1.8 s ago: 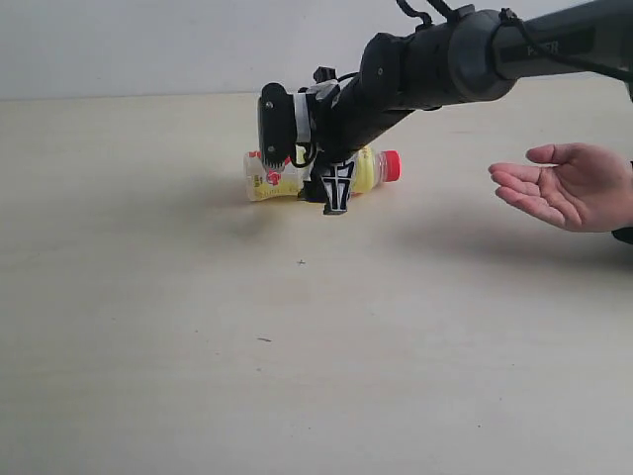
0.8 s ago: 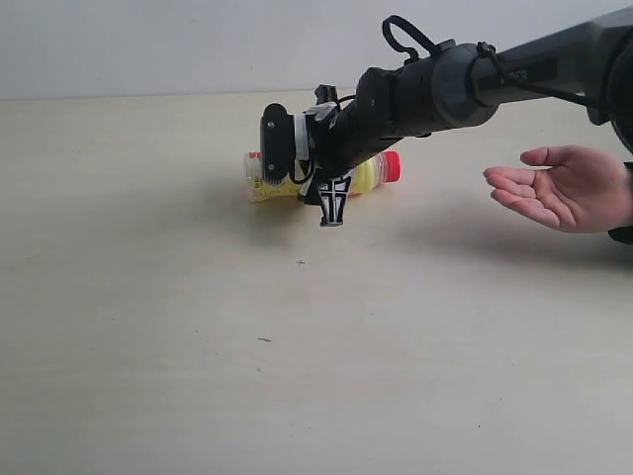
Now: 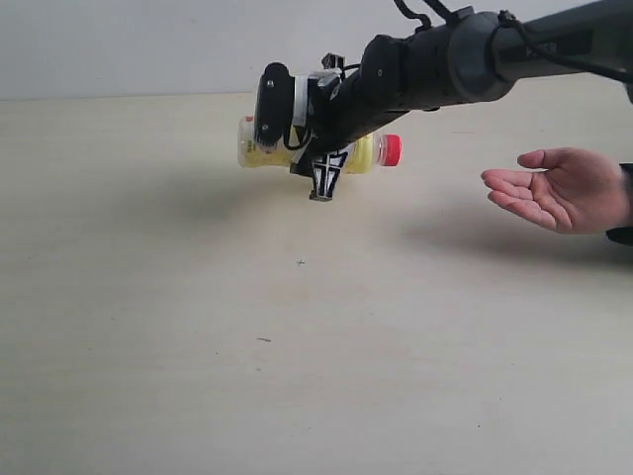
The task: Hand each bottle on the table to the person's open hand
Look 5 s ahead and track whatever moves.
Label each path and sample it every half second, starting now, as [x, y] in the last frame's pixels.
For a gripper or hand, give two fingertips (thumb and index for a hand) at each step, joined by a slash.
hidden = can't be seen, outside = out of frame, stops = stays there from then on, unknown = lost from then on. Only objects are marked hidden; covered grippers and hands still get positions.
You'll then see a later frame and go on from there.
yellow bottle with red cap: [316, 146] [315, 99] [415, 72] [563, 100] [552, 138] [554, 153] [553, 156] [552, 162] [553, 163] [553, 164] [556, 170]
person's hand: [518, 159]/[482, 174] [518, 159]/[482, 173] [517, 159]/[480, 173] [519, 156]/[480, 169] [525, 153]/[481, 163] [542, 149]/[485, 159] [544, 148]/[485, 159] [546, 147]/[484, 160] [549, 147]/[484, 160] [553, 147]/[486, 160] [566, 154]/[492, 168]
robot's right gripper: [297, 170]/[303, 122] [287, 117]/[307, 68] [374, 72]/[423, 34] [520, 85]/[586, 72] [511, 125]/[573, 114] [508, 137]/[570, 127] [511, 141]/[574, 132] [508, 147]/[570, 141] [503, 147]/[574, 139] [503, 143]/[582, 133] [526, 89]/[617, 75]

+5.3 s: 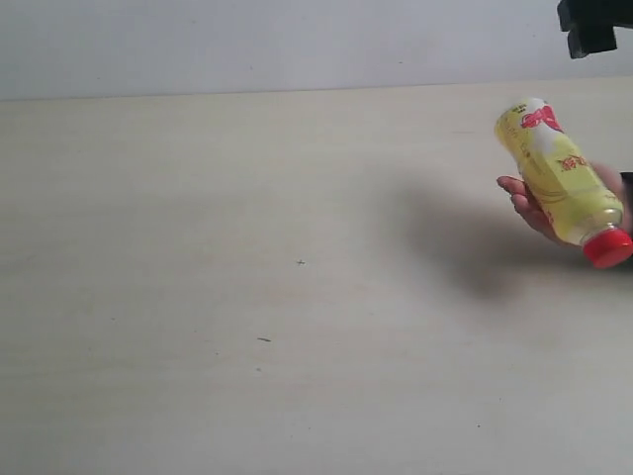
robot's right gripper: [574, 45]/outside [578, 16]/outside [619, 22]/[621, 22] [619, 23]/[621, 23] outside outside outside outside outside stops

